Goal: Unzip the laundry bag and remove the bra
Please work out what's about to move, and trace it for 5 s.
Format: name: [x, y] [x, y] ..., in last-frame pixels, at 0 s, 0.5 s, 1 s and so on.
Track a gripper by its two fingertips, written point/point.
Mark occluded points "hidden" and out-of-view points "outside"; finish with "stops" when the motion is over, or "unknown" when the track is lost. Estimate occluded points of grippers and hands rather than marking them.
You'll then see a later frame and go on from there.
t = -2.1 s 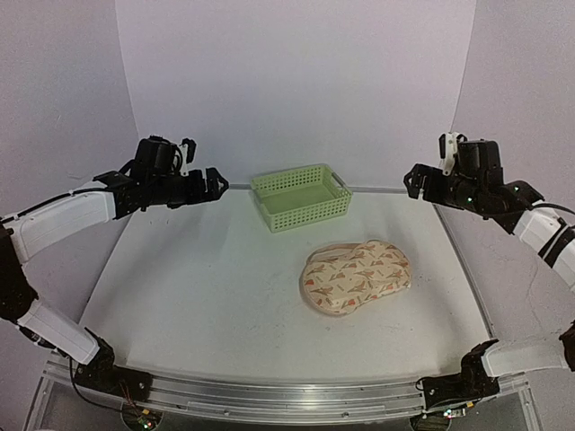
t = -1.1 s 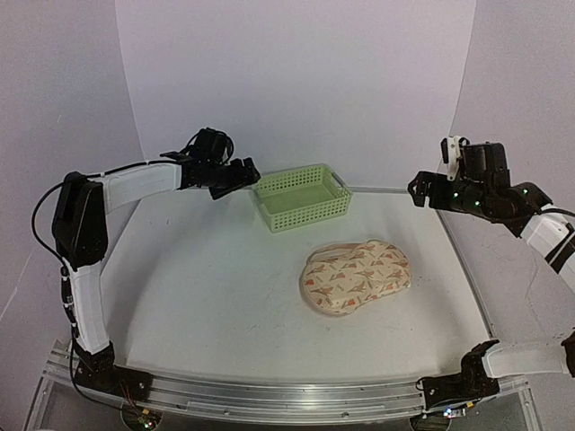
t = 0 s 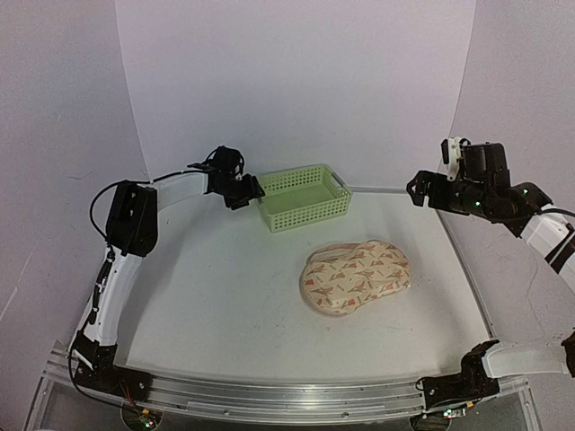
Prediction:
green perforated plastic basket: [301, 198] [301, 198] [298, 205] [283, 220] [260, 231] [244, 243] [246, 248] [249, 248] [246, 248] [236, 242] [226, 233]
robot's left gripper: [249, 203]/[264, 195] [252, 203]/[260, 198] [250, 203]/[253, 201] [233, 214]/[236, 213] [202, 223]/[205, 221] [185, 245]/[188, 243] [189, 258]/[192, 255] [195, 261]/[204, 253] [184, 245]/[203, 232] [175, 230]/[199, 218] [178, 233]/[205, 221]
robot's right gripper: [409, 187]/[442, 194] [408, 187]/[441, 194] [407, 187]/[440, 195] [404, 189]/[436, 197] [373, 209]/[403, 214] [330, 238]/[357, 240] [311, 265]/[336, 263] [291, 270]/[311, 267] [289, 270]/[292, 270] [283, 252]/[283, 252] [264, 232]/[265, 232]

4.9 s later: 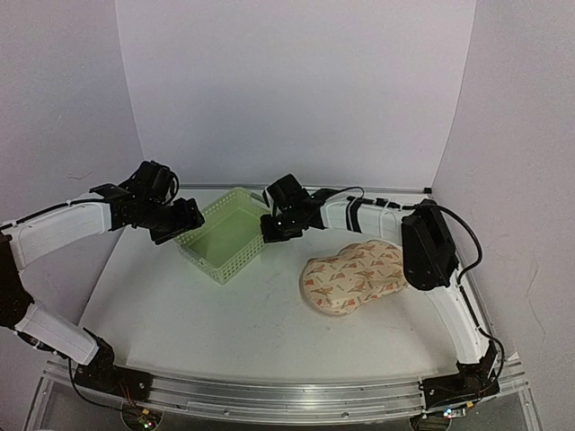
peach floral zippered laundry bag: [356, 277] [356, 277] [356, 277] [356, 277] [356, 277] [354, 279] [354, 277] [355, 271] [352, 274] [348, 285] [344, 294]
robot's left gripper: [176, 232]/[203, 221] [193, 224]/[222, 213] [243, 225]/[272, 217] [287, 261]/[315, 256] [295, 279]/[322, 272] [301, 289]/[317, 284] [308, 271]/[310, 270] [310, 260]/[312, 258] [307, 261]/[309, 260] [300, 273]/[301, 273] [297, 275]/[299, 275]
robot's right gripper: [267, 236]/[267, 236] [292, 218]/[301, 217] [376, 205]/[400, 207] [402, 232]/[427, 241] [392, 240]/[413, 252] [390, 253]/[405, 264] [399, 274]/[409, 281] [399, 274]/[414, 285] [403, 248]/[426, 258] [371, 248]/[395, 252] [358, 265]/[377, 270]

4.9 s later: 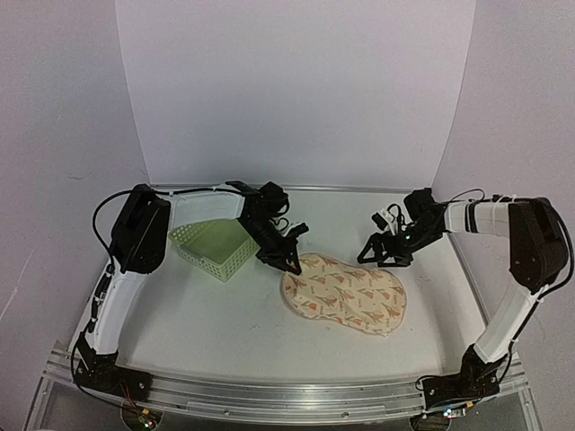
peach floral zippered laundry bag: [344, 294] [342, 296] [341, 295] [341, 276] [339, 255] [335, 244] [331, 234] [329, 236] [329, 247] [328, 244] [328, 240]
robot's left gripper: [297, 274]/[299, 274] [298, 269]/[300, 269] [296, 257]/[307, 257] [285, 241]/[310, 239] [288, 257]/[309, 243] [302, 242]/[317, 221] [309, 231]/[314, 218] [310, 228]/[310, 226] [307, 236]/[308, 234] [306, 228]/[307, 226] [309, 229]/[310, 227]
robot's right gripper: [359, 260]/[379, 264] [361, 281]/[375, 285] [372, 280]/[372, 280] [374, 270]/[375, 270] [366, 239]/[367, 241] [362, 216]/[362, 218] [359, 213]/[359, 214] [356, 230]/[358, 234] [365, 245]/[375, 256] [361, 240]/[374, 251] [334, 252]/[347, 262]

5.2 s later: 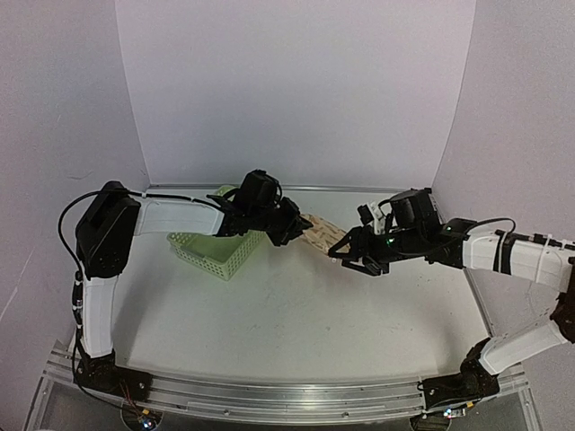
peach floral zippered laundry bag: [328, 239] [328, 239] [328, 238] [328, 237] [329, 241] [329, 242] [329, 242] [331, 246] [335, 251] stops
robot's left gripper: [310, 228]/[311, 226] [309, 229]/[310, 227] [309, 229]/[310, 227] [309, 229]/[310, 227] [310, 232]/[311, 230] [309, 233]/[310, 231] [309, 233]/[310, 231] [313, 239]/[314, 238] [319, 244]/[320, 243] [321, 247]/[322, 246] [322, 249]/[323, 248]
robot's right gripper: [330, 252]/[343, 262] [326, 260]/[338, 269] [326, 253]/[335, 260] [327, 249]/[334, 254] [333, 246]/[335, 247] [329, 249]/[336, 255] [329, 256]/[340, 264] [327, 265]/[340, 274] [333, 266]/[344, 277] [341, 275]/[348, 283] [341, 282]/[342, 283]

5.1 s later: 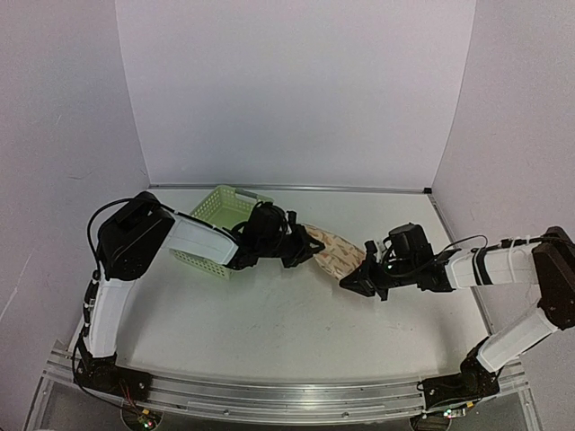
robot's right gripper: [341, 283]/[342, 283] [343, 291]/[348, 295] [357, 275]/[357, 275] [348, 281]/[348, 281] [341, 283]/[341, 283] [343, 283]/[343, 283] [343, 286]/[353, 291] [338, 292]/[347, 297] [338, 289]/[344, 293] stops

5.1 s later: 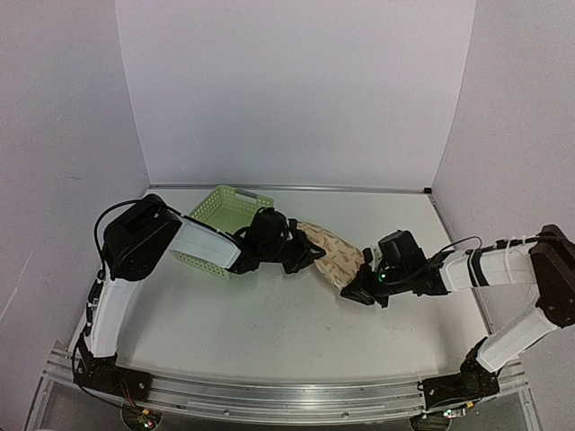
peach floral zippered laundry bag: [336, 258] [342, 258] [349, 259] [356, 260] [357, 262] [352, 265] [338, 260] [321, 243] [312, 234] stops
robot's left gripper: [323, 255]/[324, 253] [325, 256]/[326, 254] [332, 252]/[332, 250] [334, 255]/[335, 253] [333, 261]/[334, 258] [321, 255]/[332, 242] [302, 254]/[319, 238] [296, 269]/[316, 251] [287, 282]/[305, 262] [289, 264]/[300, 241] [293, 257]/[299, 232]
robot's right gripper: [343, 293]/[343, 293] [358, 292]/[358, 292] [378, 292]/[378, 292] [395, 291]/[395, 291] [397, 292]/[397, 292] [393, 297]/[394, 297] [371, 287]/[372, 287] [336, 267]/[336, 267] [321, 256]/[321, 257] [316, 255]/[316, 255] [311, 256]/[311, 256]

